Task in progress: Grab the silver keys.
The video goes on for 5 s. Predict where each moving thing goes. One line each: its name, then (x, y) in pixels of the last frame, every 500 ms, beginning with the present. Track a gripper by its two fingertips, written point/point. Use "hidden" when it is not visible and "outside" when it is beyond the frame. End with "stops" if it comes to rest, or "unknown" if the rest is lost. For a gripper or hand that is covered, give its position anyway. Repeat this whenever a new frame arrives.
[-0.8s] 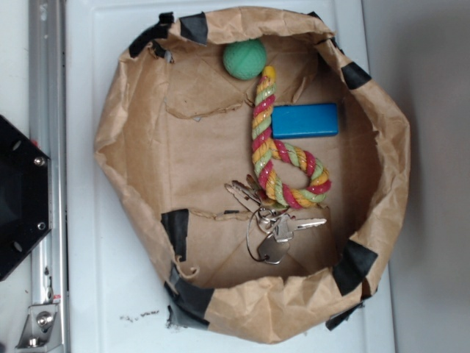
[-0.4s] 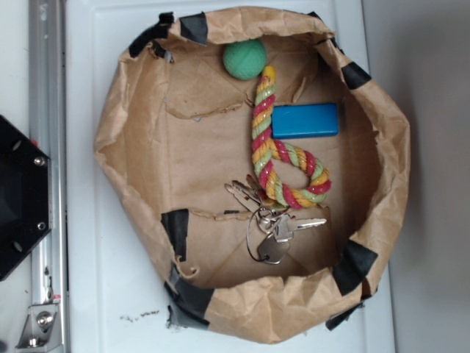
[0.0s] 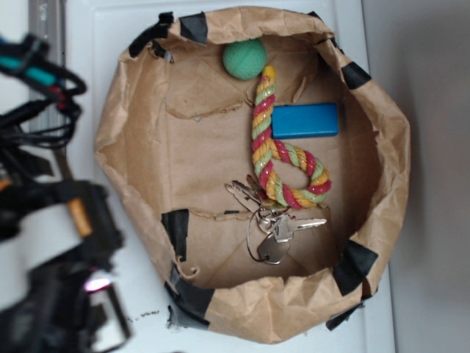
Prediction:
robot's right gripper: (79, 193)/(114, 301) (101, 179)/(154, 257) (203, 165)/(264, 222) (208, 160)/(271, 208) (209, 161)/(272, 209) (210, 161)/(273, 209) (239, 190)/(297, 235) (220, 192)/(275, 234) (215, 201)/(268, 239) (226, 203)/(281, 236) (217, 230)/(270, 265)

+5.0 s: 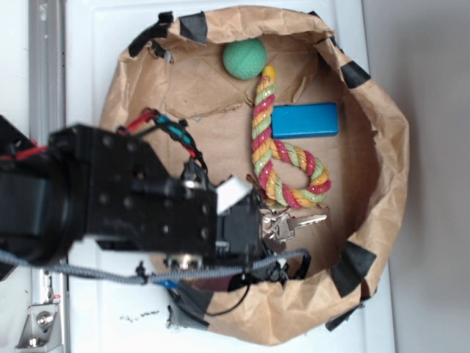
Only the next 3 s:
robot's right gripper: (217, 230)/(270, 265) (242, 238)/(285, 262) (270, 243)/(288, 252) (290, 211)/(309, 217) (274, 137)/(298, 145) (242, 160)/(265, 172) (246, 174)/(267, 185)

